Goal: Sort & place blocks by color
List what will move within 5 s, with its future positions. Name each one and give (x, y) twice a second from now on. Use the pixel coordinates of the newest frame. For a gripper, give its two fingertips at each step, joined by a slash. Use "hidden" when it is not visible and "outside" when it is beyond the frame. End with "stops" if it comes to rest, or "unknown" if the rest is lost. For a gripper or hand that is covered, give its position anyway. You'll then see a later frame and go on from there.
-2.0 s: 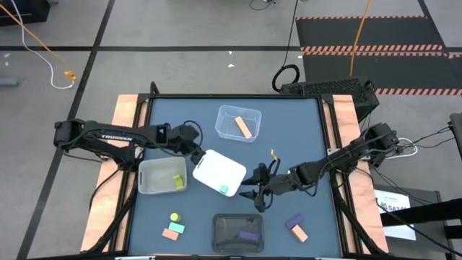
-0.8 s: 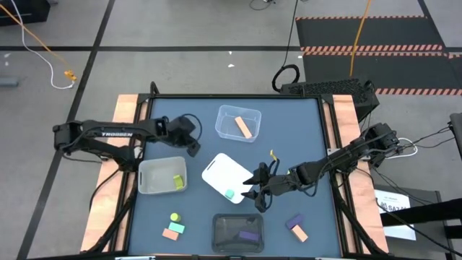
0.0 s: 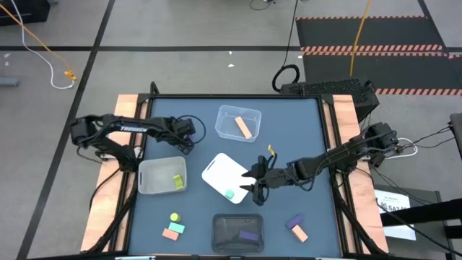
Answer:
purple rectangular block: (188, 138) hidden (212, 131) (230, 152) (226, 179) (229, 190) (231, 183) (231, 173) (235, 183) (244, 208) (246, 230)
robot's left gripper: (176, 137)/(184, 143) (184, 135)/(187, 137) (217, 122)/(220, 126) (228, 150)/(229, 155) (221, 180)/(222, 185) (225, 193)/(225, 198) (230, 180)/(230, 185) (232, 169)/(233, 174) (228, 170)/(229, 182) (213, 200)/(214, 210) (202, 218)/(205, 227)
robot's right gripper: (239, 186)/(241, 176) (240, 186)/(242, 176) (238, 186)/(240, 176) (238, 187)/(240, 177) (239, 197)/(242, 192) (234, 187)/(238, 186) (232, 179)/(236, 178) (233, 170)/(234, 169) (236, 174)/(237, 173) (247, 208)/(246, 206) (246, 232)/(245, 230)

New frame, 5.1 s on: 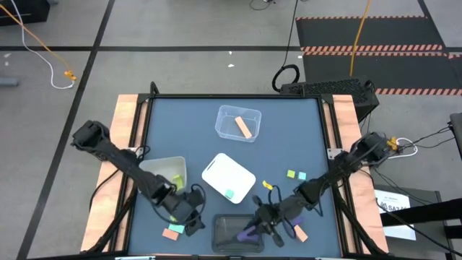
lime green cylinder: (175, 217) hidden hidden hidden hidden hidden (214, 193) (222, 183) hidden hidden hidden
robot's left gripper: (201, 219)/(204, 229) (197, 219)/(202, 229) (171, 214)/(179, 222) (171, 211)/(179, 218) (172, 214)/(179, 219) (184, 214)/(188, 218) (218, 189)/(220, 196) (225, 181)/(227, 188) (184, 163)/(189, 167) (160, 167)/(165, 170) (157, 168)/(170, 175)
robot's right gripper: (247, 235)/(245, 232) (250, 243)/(246, 234) (252, 244)/(246, 233) (251, 244)/(246, 232) (251, 243)/(245, 231) (251, 242)/(246, 231) (243, 228)/(240, 216) (240, 223)/(237, 212) (234, 202)/(234, 191) (236, 196)/(237, 186) (237, 196)/(237, 186)

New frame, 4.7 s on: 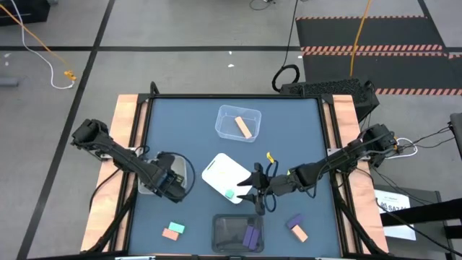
lime green cylinder: hidden hidden (162, 169) (162, 171) (161, 177) (161, 185) (161, 186) (161, 179) (162, 174) (161, 180) (161, 185)
orange rectangular block: (170, 234) (170, 234) hidden hidden hidden (167, 239) (166, 238) stops
robot's left gripper: (158, 168)/(164, 171) (161, 172)/(173, 180) (184, 209)/(187, 222) (186, 220)/(185, 234) (183, 221)/(181, 232) (188, 224)/(188, 225) (188, 224)/(188, 226) (178, 227)/(180, 233) (178, 229)/(183, 238) (177, 228)/(182, 237) (170, 230)/(176, 239)
robot's right gripper: (236, 196)/(237, 186) (237, 196)/(237, 186) (237, 197)/(237, 186) (237, 199)/(238, 189) (237, 199)/(238, 189) (237, 199)/(237, 189) (237, 199)/(237, 189) (237, 199)/(237, 189) (239, 203)/(238, 193) stops

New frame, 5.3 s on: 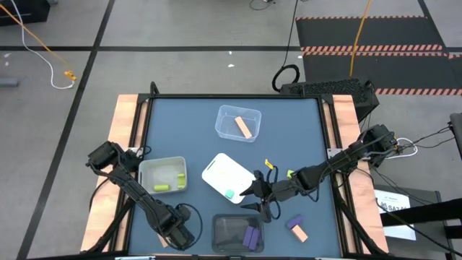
lime green cylinder: (161, 188) (161, 183) hidden hidden hidden (161, 184) (161, 186) (162, 180) (162, 176) (162, 178) (161, 183)
teal rectangular block: hidden hidden hidden hidden (208, 163) (219, 158) (228, 167) hidden hidden (232, 176) hidden
robot's left gripper: (170, 231)/(177, 238) (169, 228)/(178, 233) (170, 228)/(173, 230) (187, 215)/(189, 217) (211, 164)/(212, 166) (224, 157)/(225, 159) (230, 169)/(231, 171) (230, 166)/(233, 171) (234, 172)/(237, 177) (240, 173)/(242, 179) (240, 168)/(242, 174)
robot's right gripper: (241, 207)/(240, 196) (242, 206)/(241, 196) (242, 206)/(241, 196) (246, 203)/(244, 192) (248, 200)/(247, 188) (244, 181)/(245, 170) (243, 174)/(245, 164) (256, 182)/(259, 173) (256, 187)/(258, 178) (287, 170)/(291, 162) (298, 177)/(304, 168)

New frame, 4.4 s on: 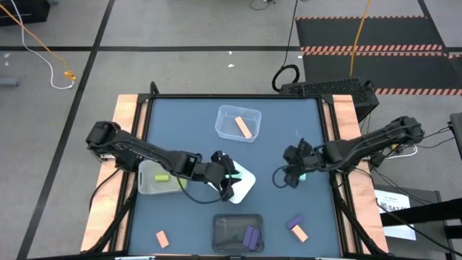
teal cube: (302, 176) hidden hidden hidden hidden hidden hidden (279, 152) (268, 140) (263, 145) (265, 170)
robot's left gripper: (239, 174)/(241, 180) (240, 168)/(242, 175) (240, 167)/(242, 174) (240, 167)/(242, 174) (240, 167)/(242, 174) (239, 168)/(242, 174) (239, 168)/(241, 174) (240, 168)/(242, 174) (241, 167)/(244, 173) (250, 176)/(251, 184) (249, 176)/(251, 190)
robot's right gripper: (283, 170)/(287, 162) (298, 177)/(304, 168) (299, 177)/(303, 170) (301, 174)/(302, 172) (302, 176)/(308, 168) (306, 177)/(314, 172) (301, 176)/(305, 173) (265, 147)/(267, 143) (263, 139)/(264, 132) (260, 148)/(260, 141) (264, 174)/(263, 167)

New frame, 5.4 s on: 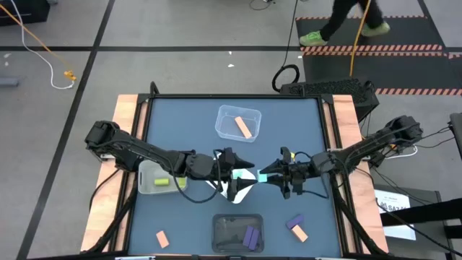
teal cube: (262, 177) (252, 175) (249, 172) (248, 172) (243, 171) (239, 173) stops
robot's left gripper: (255, 166)/(257, 181) (256, 168)/(259, 181) (258, 173)/(259, 178) (257, 173)/(258, 179) (244, 171)/(246, 177) (229, 171)/(231, 177) (227, 169)/(232, 179) (227, 169)/(233, 179) (227, 170)/(232, 179) (230, 170)/(234, 180) (231, 171)/(235, 179)
robot's right gripper: (260, 179)/(260, 173) (251, 181)/(252, 175) (247, 178)/(248, 172) (250, 169)/(253, 157) (260, 165)/(266, 155) (259, 186)/(263, 177) (276, 183)/(280, 174) (286, 179)/(287, 169) (286, 177)/(286, 167) (285, 174)/(285, 169) (275, 168)/(276, 163)

